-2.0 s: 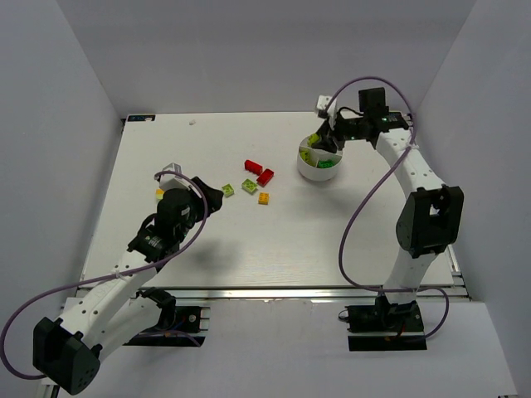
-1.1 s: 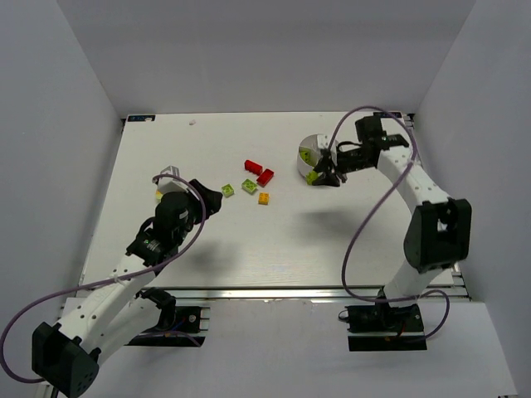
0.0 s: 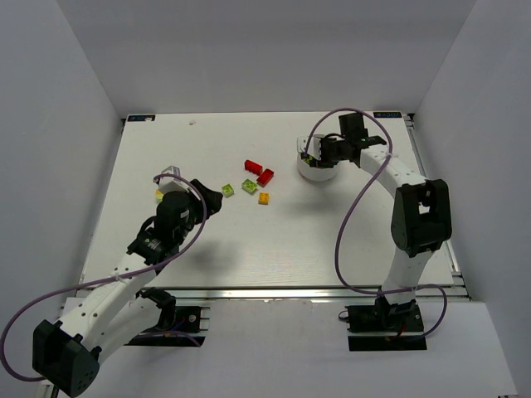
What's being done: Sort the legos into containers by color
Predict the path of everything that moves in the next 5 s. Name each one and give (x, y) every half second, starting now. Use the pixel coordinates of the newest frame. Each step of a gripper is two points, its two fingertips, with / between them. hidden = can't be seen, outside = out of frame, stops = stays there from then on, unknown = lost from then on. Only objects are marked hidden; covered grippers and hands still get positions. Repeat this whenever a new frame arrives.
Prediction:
lime green lego brick: (249, 187) (249, 187) (249, 187) (249, 187) (249, 187) hidden hidden hidden hidden (298, 135) (350, 127)
robot's left gripper: (205, 201)/(220, 193) (207, 200)/(218, 194) (206, 204)/(219, 196) (192, 213)/(209, 199) (199, 215)/(203, 212) (195, 220)/(208, 209) (196, 221)/(209, 210) (196, 222)/(209, 212) (196, 222)/(209, 211) (198, 222)/(211, 211) (201, 221)/(214, 210)
robot's right gripper: (312, 161)/(311, 150) (311, 159)/(312, 138) (278, 165)/(278, 165) (260, 206)/(279, 200) (250, 198)/(255, 178) (236, 188)/(247, 169) (242, 186)/(252, 170) (245, 190)/(254, 177) (245, 189)/(249, 182) (316, 124)/(323, 120) (345, 121)/(352, 122)

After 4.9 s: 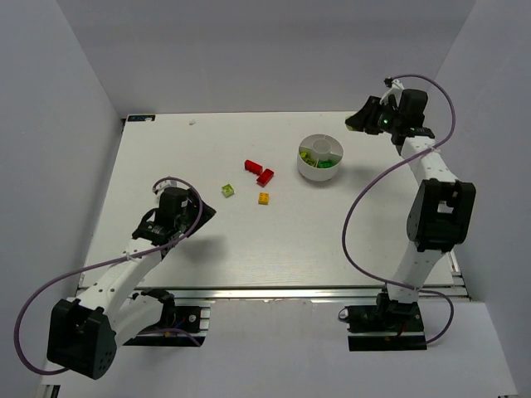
lime green lego brick: (350, 126) (345, 133) (334, 140) (334, 140) (336, 148) (335, 151) (335, 151) (335, 151) (335, 151) (335, 151) hidden
robot's left gripper: (201, 221)/(213, 210) (201, 222)/(214, 211) (202, 223)/(215, 212) (202, 223)/(215, 212) (202, 223)/(215, 212) (203, 222)/(216, 211) (214, 190)/(233, 180) (222, 189)/(240, 184) (221, 192)/(235, 188) (225, 192)/(233, 190) (252, 194)/(259, 194)
robot's right gripper: (346, 121)/(353, 122) (341, 128)/(348, 130) (329, 137)/(335, 137) (330, 137)/(336, 138) (329, 139)/(338, 139) (329, 137)/(345, 135) (341, 134)/(341, 134) (333, 169)/(335, 165) (333, 169)/(335, 165) (323, 182)/(330, 172) (298, 176)/(302, 174)

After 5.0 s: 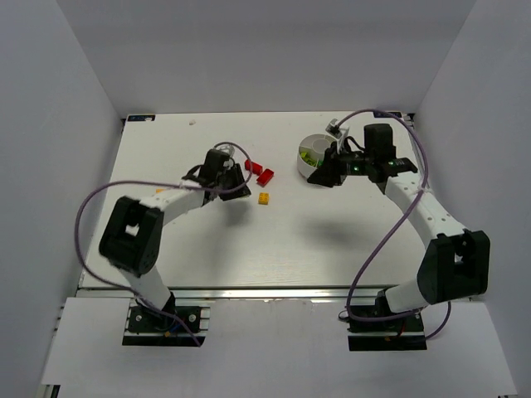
small lime green lego brick: hidden (270, 215) (272, 210) (271, 210) (271, 210) (271, 209) (271, 208) hidden (292, 167) (325, 140) (337, 133)
robot's left gripper: (242, 194)/(250, 192) (269, 212)/(274, 216) (268, 208)/(274, 214) (266, 208)/(272, 214) (268, 209)/(274, 214) (268, 207)/(275, 212) (268, 206)/(274, 211) (260, 195)/(275, 206) (239, 197)/(242, 198) (207, 205)/(221, 196) (200, 209)/(216, 198)
robot's right gripper: (307, 179)/(310, 176) (275, 190)/(282, 191) (267, 207)/(276, 208) (266, 209)/(274, 210) (264, 206)/(272, 207) (265, 206)/(271, 207) (266, 206)/(270, 206) (267, 204)/(271, 204) (309, 152)/(314, 150) (341, 127)/(347, 126) (337, 135)/(342, 134)

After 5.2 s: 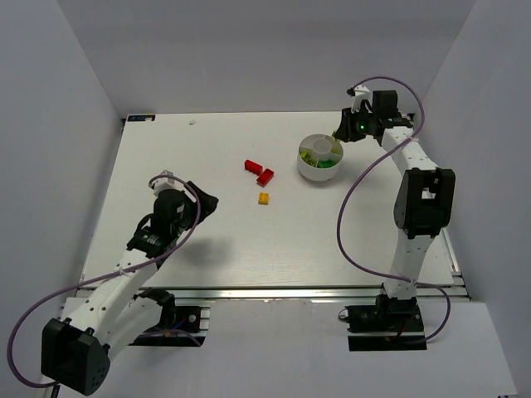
small lime green lego brick: (336, 135) (336, 148) (336, 151) (336, 151) hidden hidden hidden (336, 151) hidden hidden (336, 151)
long orange lego brick: hidden hidden hidden (166, 194) (166, 194) (167, 194) (183, 190) (213, 193) (246, 202) (254, 205) (260, 203)
pale green lego brick: hidden hidden hidden (163, 199) (163, 199) (164, 199) (180, 195) (190, 193) hidden hidden hidden
robot's left gripper: (200, 210)/(215, 198) (196, 207)/(211, 193) (177, 203)/(180, 200) (153, 204)/(174, 190) (154, 198)/(173, 183) (157, 207)/(172, 191) (166, 208)/(177, 195) (233, 195)/(243, 195) (243, 204)/(255, 214) (248, 204)/(260, 215) (250, 202)/(263, 214)
robot's right gripper: (336, 135)/(341, 134) (333, 139)/(344, 136) (337, 150)/(351, 133) (318, 194)/(322, 177) (317, 195)/(320, 179) (317, 194)/(320, 178) (307, 202)/(310, 190) (280, 172)/(288, 168) (260, 186)/(273, 186) (251, 195)/(267, 193) (249, 200)/(262, 198)

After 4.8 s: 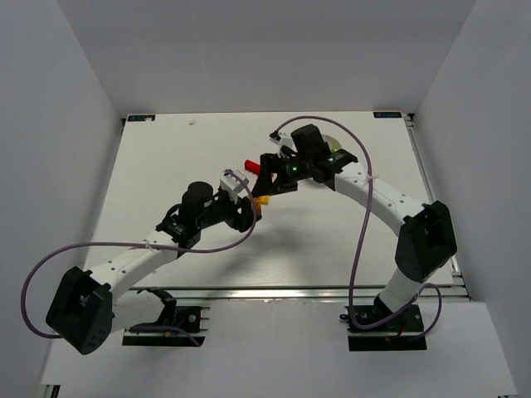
long orange lego brick: (256, 206) (267, 196) (277, 186) (297, 177) (304, 184) (304, 188) (300, 192) (297, 192) (307, 180) (316, 167) (323, 138)
pale green lego brick: hidden hidden (274, 177) (289, 174) (296, 182) (297, 186) (293, 190) (289, 191) (280, 188) (271, 186) (266, 190)
robot's left gripper: (249, 203)/(261, 215) (251, 201)/(263, 213) (244, 194)/(263, 209) (271, 200)/(282, 205) (292, 189)/(291, 190) (288, 191)/(291, 196) (287, 193)/(291, 197) (288, 193)/(290, 195) (284, 192)/(286, 194) (269, 186)/(271, 189) (264, 193)/(266, 195)
robot's right gripper: (251, 195)/(267, 194) (250, 200)/(259, 199) (258, 191)/(264, 190) (301, 172)/(303, 169) (302, 183)/(301, 178) (301, 186)/(299, 181) (296, 190)/(294, 186) (293, 191)/(291, 186) (294, 189)/(293, 185) (315, 160)/(320, 156) (322, 129)/(329, 126)

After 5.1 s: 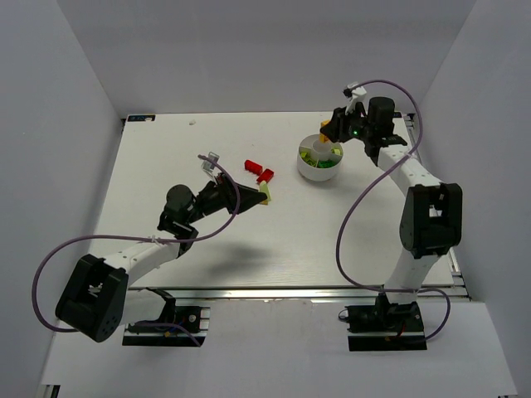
long orange lego brick: (324, 131) (322, 134) (321, 148) (321, 150) hidden (321, 150) (321, 150) (321, 150) hidden hidden (321, 150)
pale green lego brick: (265, 192) (265, 192) (266, 193) (269, 198) (272, 199) (273, 198) (273, 197) (275, 193) (278, 185) (309, 153) (341, 131)
robot's left gripper: (264, 193)/(266, 195) (265, 192)/(267, 194) (266, 194)/(268, 196) (269, 201)/(272, 204) (271, 199)/(274, 204) (272, 198)/(276, 203) (273, 198)/(276, 202) (273, 197)/(276, 201) (267, 192)/(278, 203) (251, 194)/(269, 196) (233, 195)/(254, 192)
robot's right gripper: (322, 129)/(329, 126) (320, 132)/(327, 129) (316, 135)/(329, 130) (311, 138)/(312, 134) (281, 197)/(277, 180) (274, 203)/(269, 188) (272, 198)/(270, 193) (271, 196)/(269, 191) (272, 190)/(270, 185) (311, 145)/(317, 141) (341, 128)/(350, 126)

